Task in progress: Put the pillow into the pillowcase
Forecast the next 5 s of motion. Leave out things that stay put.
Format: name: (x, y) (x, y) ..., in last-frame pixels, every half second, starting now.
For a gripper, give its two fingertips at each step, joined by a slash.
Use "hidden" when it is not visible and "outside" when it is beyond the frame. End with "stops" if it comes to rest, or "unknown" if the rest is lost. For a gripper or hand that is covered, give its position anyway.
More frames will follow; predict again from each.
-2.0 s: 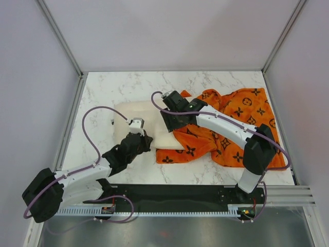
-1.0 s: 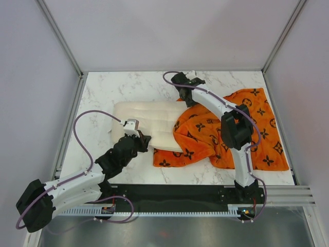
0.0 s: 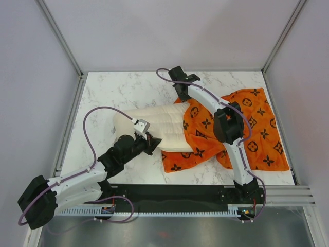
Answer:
cream pillow: (155, 128) (159, 127) (169, 124) (172, 123) (172, 122) (171, 121) (174, 126) (177, 122) (178, 118) (181, 114) (180, 106)
orange patterned pillowcase: (233, 132) (225, 126) (234, 131) (238, 134) (238, 134) (238, 132) (233, 123) (229, 106) (226, 100) (226, 99) (228, 97)
robot's left gripper: (161, 139)/(161, 139) (167, 142)/(167, 142) (161, 134)/(172, 142) (124, 112)/(141, 108) (132, 118)/(146, 113) (144, 112)/(150, 110) (146, 122)/(152, 121) (149, 126)/(156, 126) (141, 122)/(152, 120) (146, 131)/(160, 128) (156, 116)/(156, 116)
robot's right gripper: (187, 99)/(187, 99) (166, 94)/(167, 94) (177, 103)/(190, 97) (206, 93)/(220, 89) (222, 100)/(230, 98) (202, 100)/(202, 100) (181, 98)/(181, 98) (163, 95)/(171, 93) (188, 106)/(200, 103) (189, 115)/(205, 110) (196, 128)/(212, 125)

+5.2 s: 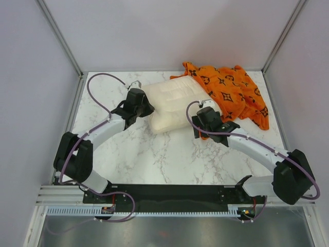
cream pillow: (179, 103) (174, 101) (171, 100) (169, 110) (173, 123) (173, 123) (173, 122) (174, 119) (176, 120) (176, 118) (177, 113)
orange patterned pillowcase: (228, 96) (228, 96) (228, 101) (230, 120) (234, 130) (234, 130) (232, 122) (232, 118) (232, 116) stops
robot's left gripper: (153, 108)/(153, 108) (146, 102)/(146, 102) (143, 99)/(143, 99) (148, 106)/(148, 106) (145, 115)/(145, 115) (145, 116)/(145, 116) (156, 116)/(156, 116) (151, 116)/(151, 116) (149, 119)/(149, 119) (150, 117)/(150, 117) (126, 111)/(142, 106)
robot's right gripper: (197, 132)/(212, 129) (189, 136)/(203, 133) (176, 141)/(176, 141) (153, 150)/(158, 144) (190, 104)/(203, 102) (211, 117)/(211, 117) (170, 105)/(170, 105) (183, 117)/(192, 114) (163, 150)/(173, 133) (162, 142)/(171, 128) (178, 120)/(178, 120)

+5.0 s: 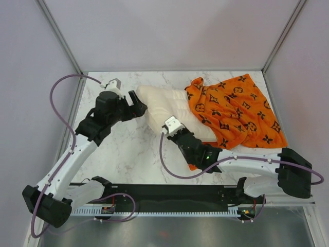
cream pillow: (176, 114) (187, 95) (192, 90) (197, 88) (196, 87) (204, 72) (183, 90) (156, 93) (110, 112) (112, 122) (117, 124)
orange patterned pillowcase: (234, 115) (229, 117) (229, 117) (231, 116) (233, 115) (204, 123) (172, 136) (166, 138) (166, 136) (174, 134) (177, 136)
robot's left gripper: (131, 111)/(146, 107) (139, 122)/(152, 116) (168, 132)/(182, 126) (184, 123)/(184, 123) (185, 107)/(185, 107) (183, 66)/(183, 66) (175, 62)/(175, 62) (149, 75)/(149, 75) (110, 115)/(110, 115) (109, 125)/(109, 125) (106, 124)/(106, 124)
robot's right gripper: (175, 123)/(175, 123) (195, 114)/(195, 114) (201, 111)/(202, 111) (205, 109)/(206, 109) (207, 109)/(207, 109) (204, 78)/(204, 78) (182, 105)/(182, 105) (156, 114)/(156, 114) (117, 134)/(119, 132) (123, 154)/(129, 133) (151, 103)/(164, 94)

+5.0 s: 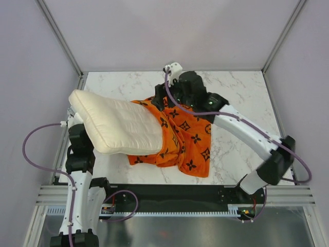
cream pillow: (117, 125) (118, 123) (110, 70) (133, 66) (134, 78) (149, 69) (151, 66) (139, 86) (191, 58) (135, 105) hidden
orange patterned pillowcase: (177, 136) (177, 135) (163, 119) (141, 121) (169, 94) (126, 90) (161, 85) (122, 103) (170, 66) (130, 109) (153, 82)
robot's left gripper: (106, 124)/(106, 124) (101, 121)/(101, 121) (82, 67)/(82, 67) (73, 38)/(73, 38) (90, 61)/(90, 61) (68, 33)/(68, 33) (76, 30)/(76, 30) (64, 41)/(64, 41) (88, 25)/(88, 25) (46, 23)/(46, 23) (93, 11)/(93, 11)
robot's right gripper: (151, 103)/(164, 95) (156, 119)/(156, 119) (148, 71)/(148, 71) (150, 78)/(150, 78) (167, 47)/(167, 47) (161, 62)/(161, 62) (185, 35)/(185, 35) (160, 61)/(160, 61) (223, 17)/(223, 17) (145, 58)/(145, 58) (217, 24)/(217, 24)

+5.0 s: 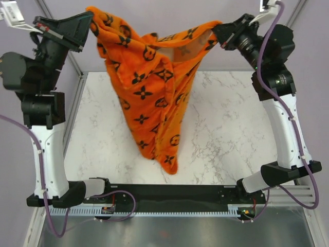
cream pillow: hidden (188, 75) (153, 90) hidden hidden hidden hidden hidden hidden hidden hidden
orange patterned pillowcase: (152, 82) (181, 77) (132, 88) (132, 94) (180, 119) (183, 119) (185, 120) stops
robot's left gripper: (90, 11)/(90, 11) (95, 17)/(95, 17) (33, 9)/(33, 9) outside (237, 92)/(237, 92) (257, 91)/(257, 91) (248, 108)/(261, 114) (182, 79)/(199, 84) (136, 121)/(152, 121) (130, 133)/(146, 131) (126, 133)/(142, 130)
robot's right gripper: (213, 25)/(213, 25) (205, 14)/(205, 14) (111, 63)/(111, 63) (189, 45)/(189, 45) (239, 86)/(247, 100) (281, 70)/(296, 86) (272, 75)/(289, 88) (232, 91)/(244, 100) (227, 124)/(236, 129) (255, 137)/(255, 137) (244, 107)/(259, 117)

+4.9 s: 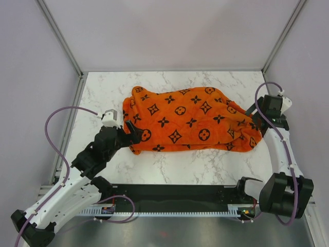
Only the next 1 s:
robot's right gripper: (250, 114)/(263, 126) (229, 108)/(243, 114) (249, 99)/(249, 99)

